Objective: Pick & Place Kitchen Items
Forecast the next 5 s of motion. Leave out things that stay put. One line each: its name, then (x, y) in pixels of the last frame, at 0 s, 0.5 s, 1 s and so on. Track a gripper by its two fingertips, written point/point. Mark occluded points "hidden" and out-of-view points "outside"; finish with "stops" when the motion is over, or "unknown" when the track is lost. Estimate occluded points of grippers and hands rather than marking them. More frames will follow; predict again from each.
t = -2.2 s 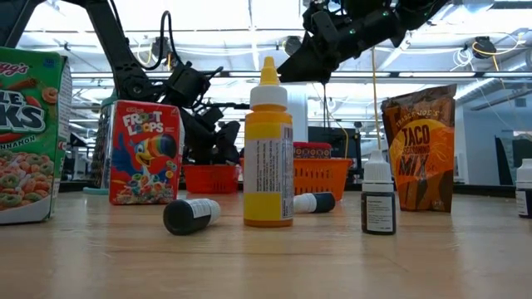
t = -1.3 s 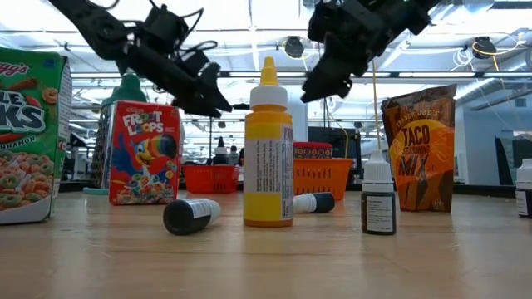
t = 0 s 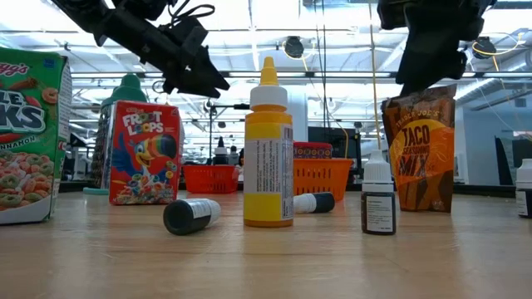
orange taco seasoning pouch: (421, 150) (428, 153) (406, 128) (357, 91) (306, 63) (275, 63) (256, 70) (261, 73) (263, 77) (261, 79) (260, 81)
robot's left gripper: (221, 96)/(229, 88) (220, 97)/(228, 90) (220, 97)/(228, 90) (233, 78)/(238, 67) (244, 49)/(245, 35) (253, 51)/(254, 36) (255, 52)/(256, 36) (256, 51)/(256, 34) (256, 54)/(255, 39) (255, 49)/(255, 48) (254, 56)/(254, 56)
robot's right gripper: (402, 83)/(406, 97) (416, 118)/(420, 127) (406, 113)/(407, 113) (354, 52)/(354, 52) (301, 33)/(301, 33) (278, 45)/(278, 45) (263, 50)/(263, 50) (267, 55)/(267, 55) (268, 56)/(268, 56) (266, 54)/(266, 54) (271, 61)/(271, 62)

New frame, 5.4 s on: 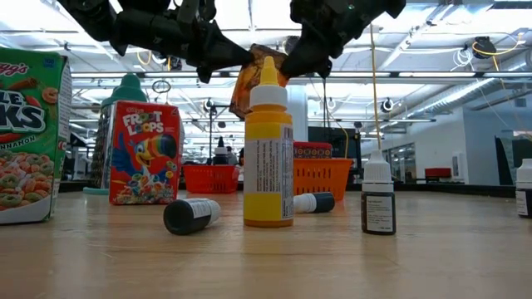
orange taco seasoning pouch: (258, 83) (261, 101) (264, 119) (267, 133) (269, 141) (270, 148) stops
robot's left gripper: (253, 59)/(253, 59) (238, 74)/(238, 74) (246, 100)/(246, 100) (252, 102)/(252, 102) (255, 113)/(255, 113) (256, 121)/(256, 121) (259, 127)/(259, 127) (258, 127)/(260, 124) (249, 100)/(251, 95) (238, 88)/(240, 82) (237, 90)/(239, 83)
robot's right gripper: (283, 72)/(283, 76) (305, 62)/(306, 66) (310, 58)/(311, 62) (309, 58)/(310, 62) (307, 55)/(308, 59) (307, 55)/(308, 59) (307, 55)/(308, 59) (309, 57)/(309, 60) (329, 67)/(329, 71) (393, 106)/(390, 111) (467, 112)/(459, 120)

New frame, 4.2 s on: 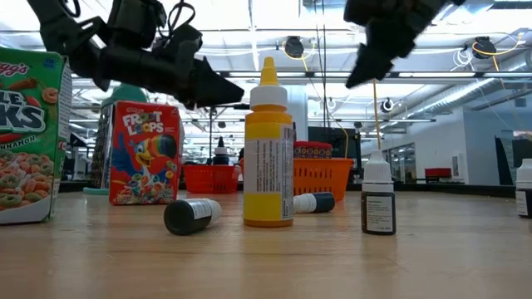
robot's left gripper: (241, 97)/(243, 92) (238, 89)/(239, 82) stops
robot's right gripper: (351, 81)/(349, 85) (422, 111)/(417, 117) (496, 92)/(486, 102) outside outside outside outside outside outside outside outside

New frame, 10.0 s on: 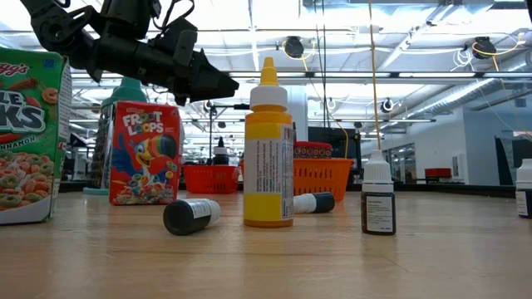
magenta snack box: hidden hidden hidden hidden hidden hidden hidden (513, 113) (432, 98) (351, 84) (324, 106)
robot's right gripper: outside outside outside outside outside outside outside (527, 41)/(527, 41) (399, 32)/(399, 32) (346, 42)/(346, 42) (324, 72)/(324, 72)

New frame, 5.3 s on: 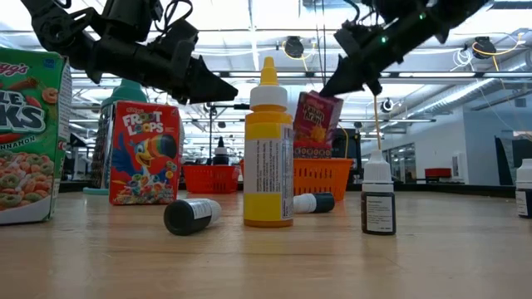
magenta snack box: (316, 125) (319, 137) (320, 144) (320, 152) (321, 158) stops
red Froot Loops box: (146, 153) (146, 153) (146, 153) (146, 153) (146, 153) (146, 153) (146, 153) (146, 153) (145, 153) (148, 149) (165, 133)
robot's left gripper: (235, 96)/(238, 92) (235, 96)/(238, 92) (235, 96)/(238, 92) (235, 96)/(238, 92) (235, 94)/(238, 90) (213, 72)/(209, 61) (171, 70)/(153, 44) (150, 101)/(137, 77) (144, 115)/(135, 95) (144, 140)/(139, 131) (171, 103)/(171, 100)
robot's right gripper: (322, 94)/(322, 94) (327, 108)/(327, 108) (337, 122)/(337, 122) (337, 122)/(338, 122) (329, 118)/(334, 122) (323, 106)/(328, 111) stops

